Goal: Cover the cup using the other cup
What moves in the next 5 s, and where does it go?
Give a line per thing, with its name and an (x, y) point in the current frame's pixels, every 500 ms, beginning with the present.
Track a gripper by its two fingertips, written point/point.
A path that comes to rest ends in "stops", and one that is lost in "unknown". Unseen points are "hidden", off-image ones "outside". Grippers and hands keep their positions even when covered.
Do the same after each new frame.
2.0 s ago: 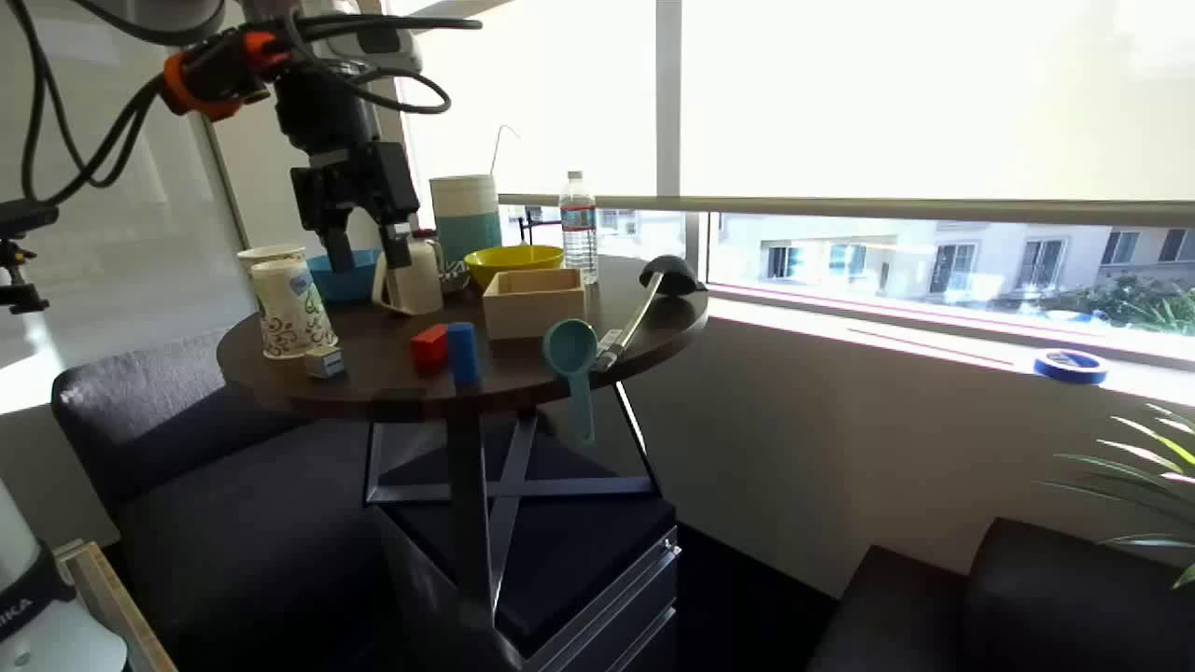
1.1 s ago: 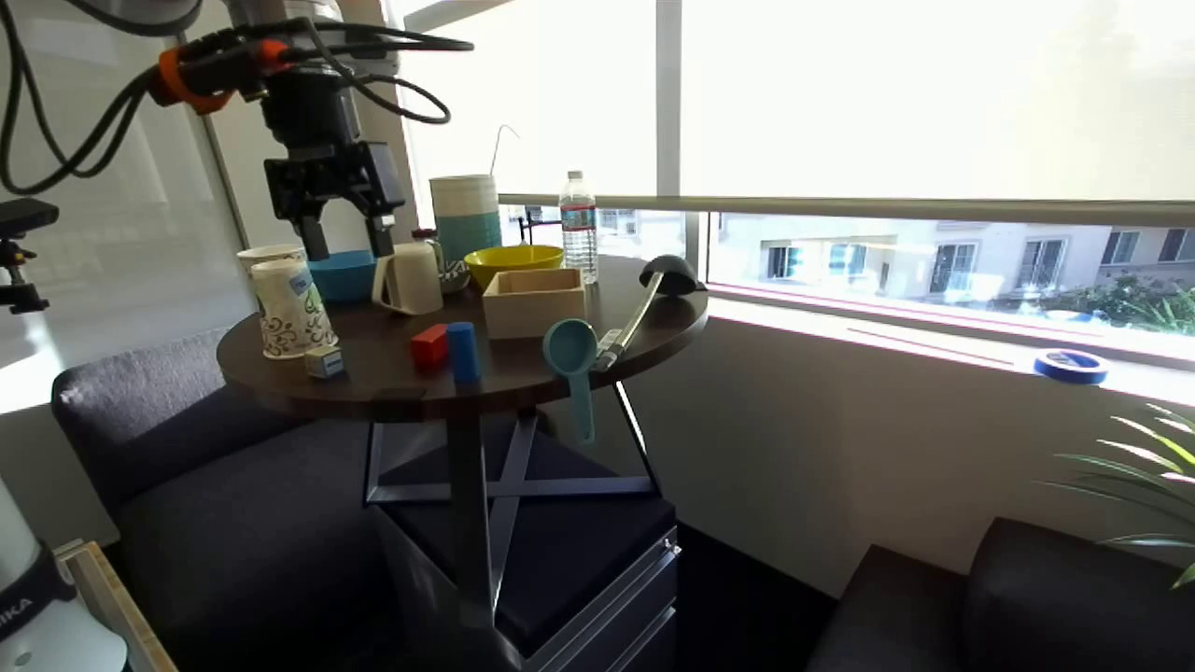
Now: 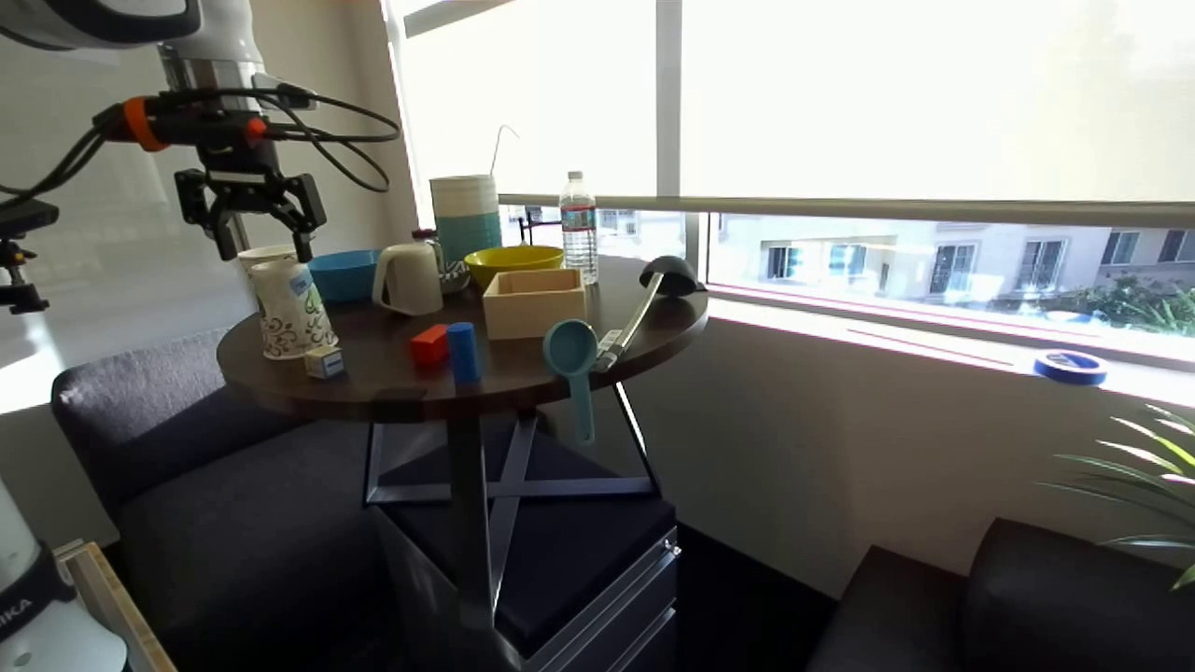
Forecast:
upside-down patterned paper cup: (293, 310) (293, 310) (299, 307) (301, 289) (291, 253) (272, 210) (265, 196) (260, 201) stops
gripper: (306, 260)/(236, 258) (317, 270)/(250, 269) (321, 275)/(266, 275) (321, 258)/(276, 261) (308, 212)/(259, 217) (283, 162)/(233, 168) (280, 161)/(230, 167) (265, 160)/(215, 166) (260, 173)/(210, 178) (270, 180)/(222, 184) (272, 175)/(224, 179)

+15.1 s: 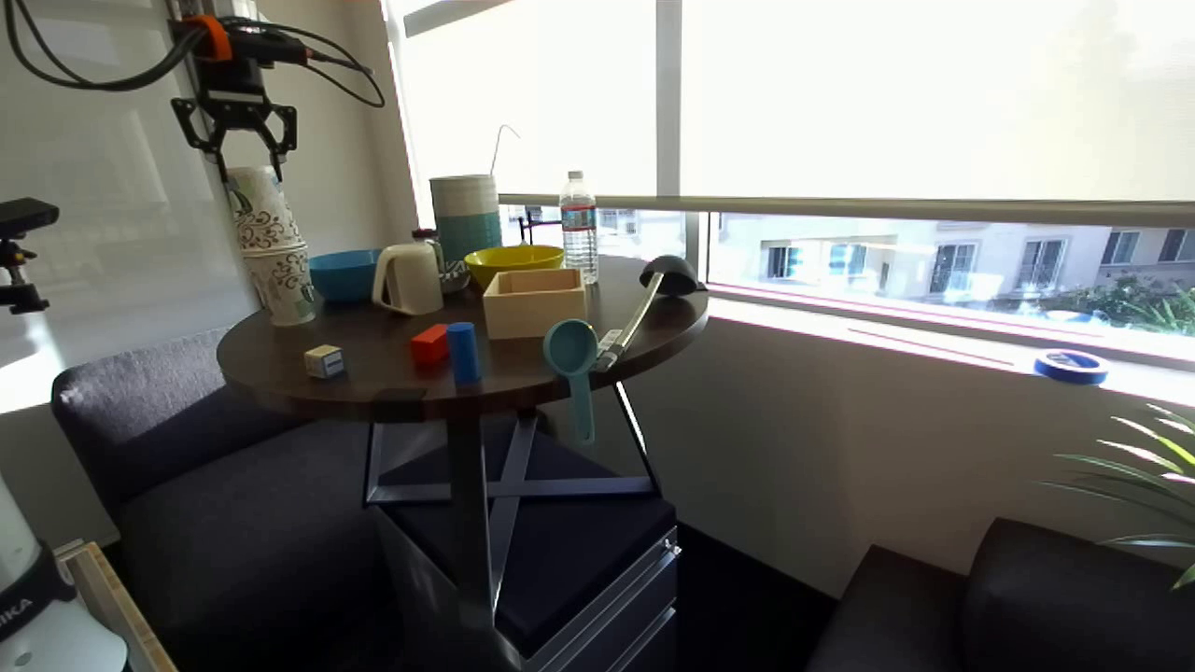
gripper: (277, 181)/(230, 181) (277, 181)/(230, 181) (278, 182)/(230, 182) (278, 181)/(230, 182) (278, 181)/(230, 182) (278, 181)/(230, 182) (278, 181)/(230, 182) (277, 181)/(230, 182) (284, 176)/(219, 177) (290, 167)/(221, 169) (281, 117)/(207, 118)

